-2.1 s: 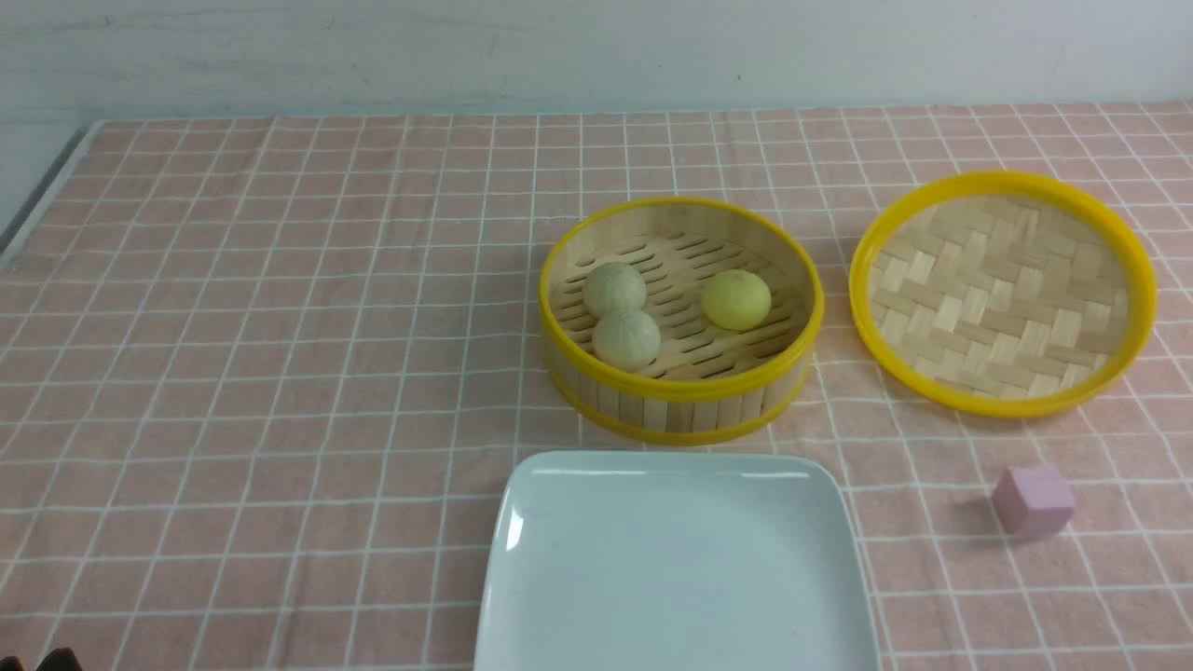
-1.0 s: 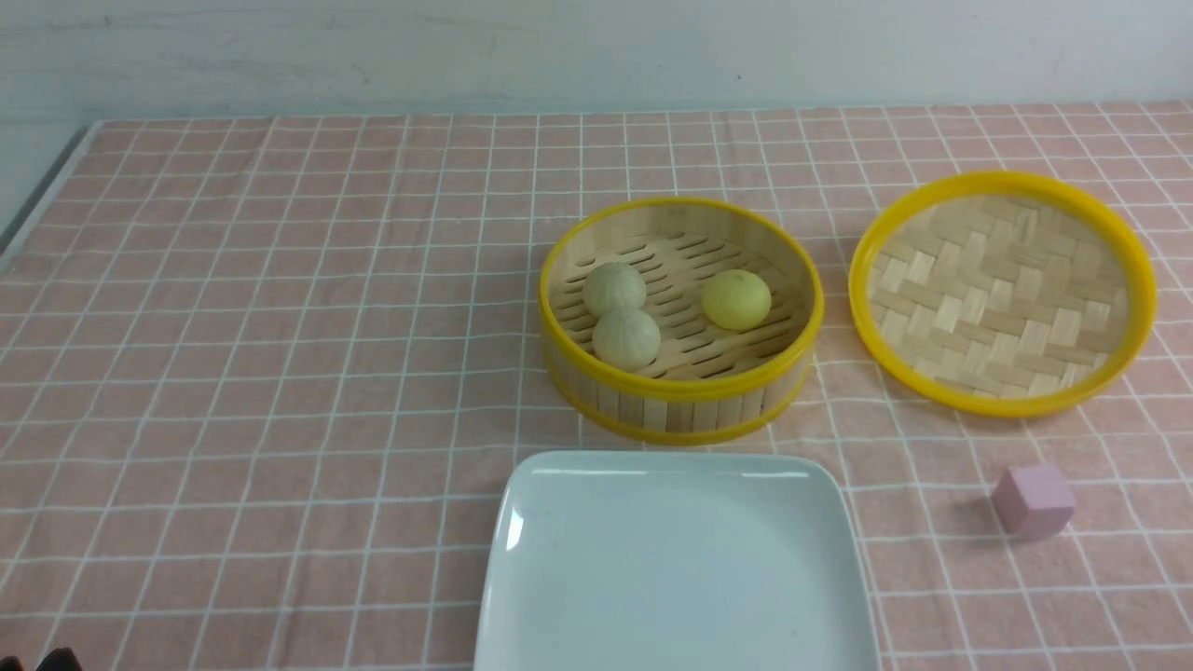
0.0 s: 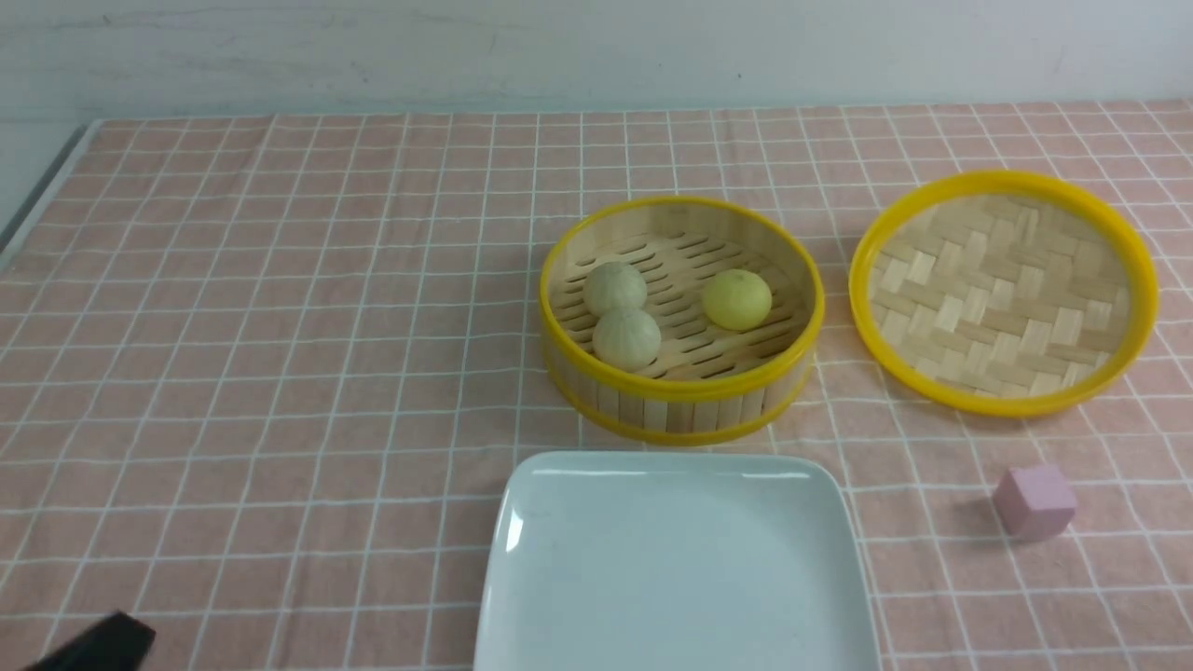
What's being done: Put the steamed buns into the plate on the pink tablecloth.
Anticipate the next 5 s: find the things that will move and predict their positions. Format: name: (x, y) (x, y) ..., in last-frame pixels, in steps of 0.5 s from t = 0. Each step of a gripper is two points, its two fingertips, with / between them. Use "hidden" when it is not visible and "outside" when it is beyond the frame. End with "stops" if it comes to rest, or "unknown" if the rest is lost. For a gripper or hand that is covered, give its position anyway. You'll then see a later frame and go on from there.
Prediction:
yellow steamed bun: (736, 300) (736, 300) (736, 300) (737, 302) (738, 308) (775, 369) (765, 547) stops
robot's left gripper: (125, 662)/(138, 637) outside (172, 653)/(173, 653) (171, 650)/(175, 648) (170, 646)/(177, 643) (169, 629)/(179, 625) (166, 613)/(180, 608) (164, 604)/(179, 599) (175, 533)/(175, 533) (509, 363)/(512, 363) (607, 295)/(660, 296)
robot's right gripper: outside outside (843, 494)/(851, 491) (727, 291)/(774, 276) (730, 303)/(738, 299) (789, 348)/(792, 346) (751, 536)/(767, 526) (851, 456)/(899, 421) (1181, 484)/(1181, 484) outside outside

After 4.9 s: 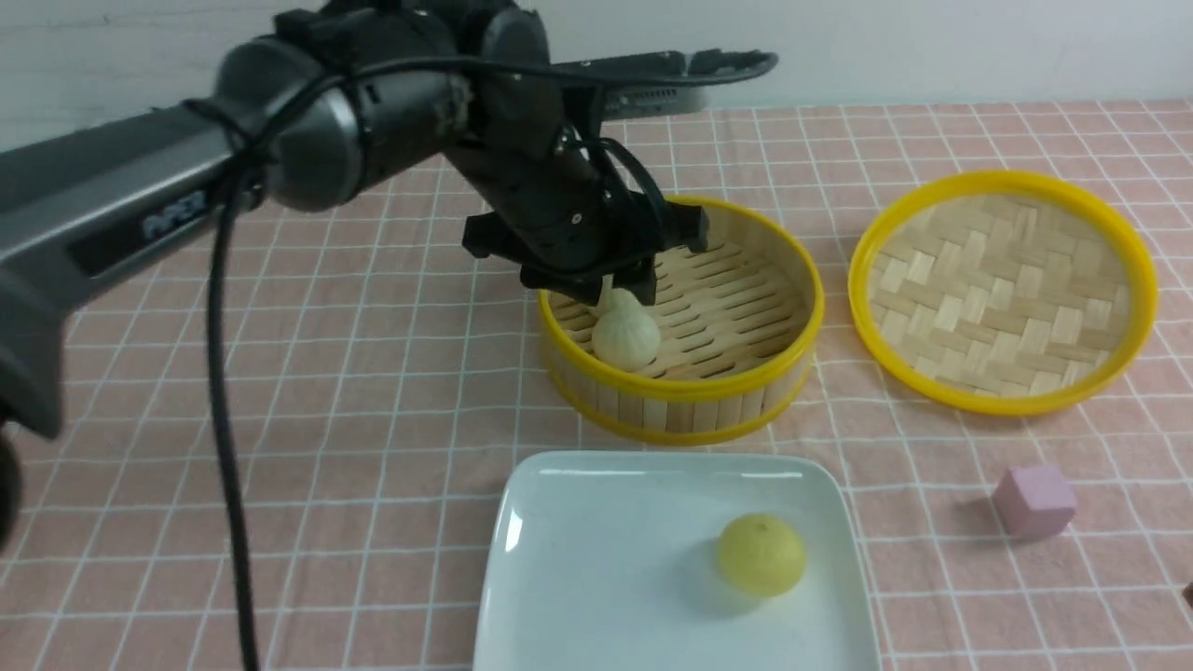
white steamed bun: (626, 337) (626, 337) (598, 226) (603, 392) (610, 528) (624, 537) stops
white steamed bun: (613, 291) hidden (613, 291) (613, 291) (613, 291) hidden (613, 287) (609, 270) (527, 169) (467, 535) (547, 647)
robot's left gripper: (602, 289)/(652, 289) (624, 343)/(652, 345) (584, 208)/(588, 209) (550, 459)/(554, 460) (596, 499)/(634, 506) (626, 277)/(630, 276) (588, 249)/(626, 246) (613, 284)/(626, 282) (536, 113)/(542, 114) (428, 538)/(433, 538) (562, 640)/(570, 639)
robot's right gripper: outside outside outside outside (1191, 601)/outside (1190, 600)/outside (1188, 600)/outside (1186, 602)/outside (1182, 605)/outside (1165, 588)/(1185, 569) (1147, 560)/(1168, 539)

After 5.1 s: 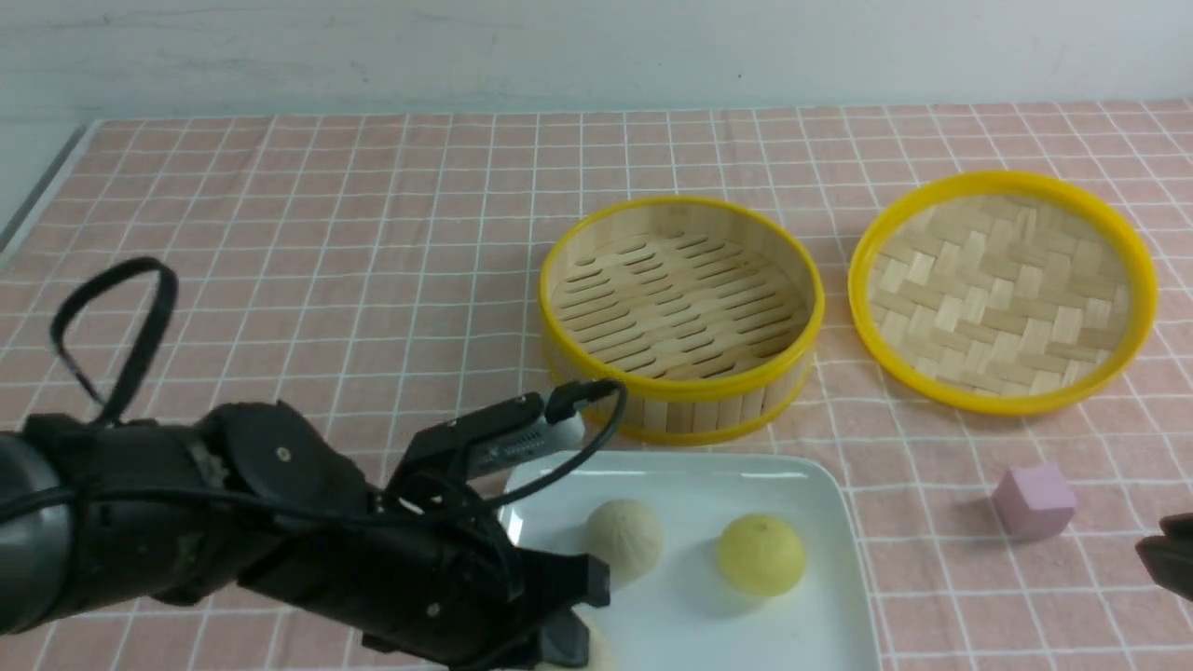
white steamed bun: (569, 650) (595, 632) stops
robot's left gripper: (569, 648)/(582, 646) (580, 578)/(653, 576) (514, 486)/(536, 489) (511, 484)/(511, 484) (510, 485)/(512, 485) (507, 494)/(511, 495) (431, 424)/(434, 425) (141, 514)/(146, 516) (174, 453)/(180, 454) (179, 476)/(188, 479) (76, 578)/(88, 577)
robot's right gripper: (1147, 556)/(1169, 535) outside outside outside outside outside outside outside stops

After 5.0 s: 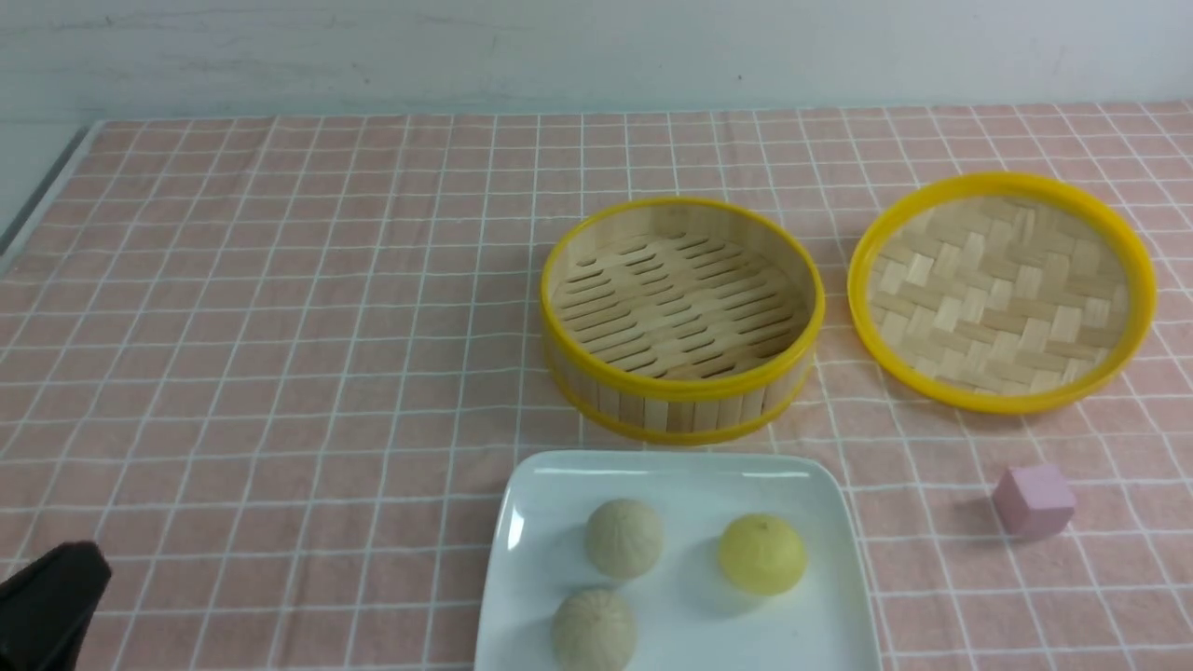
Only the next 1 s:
robot's left gripper: (86, 565)/(98, 565) (29, 663)/(43, 661) outside

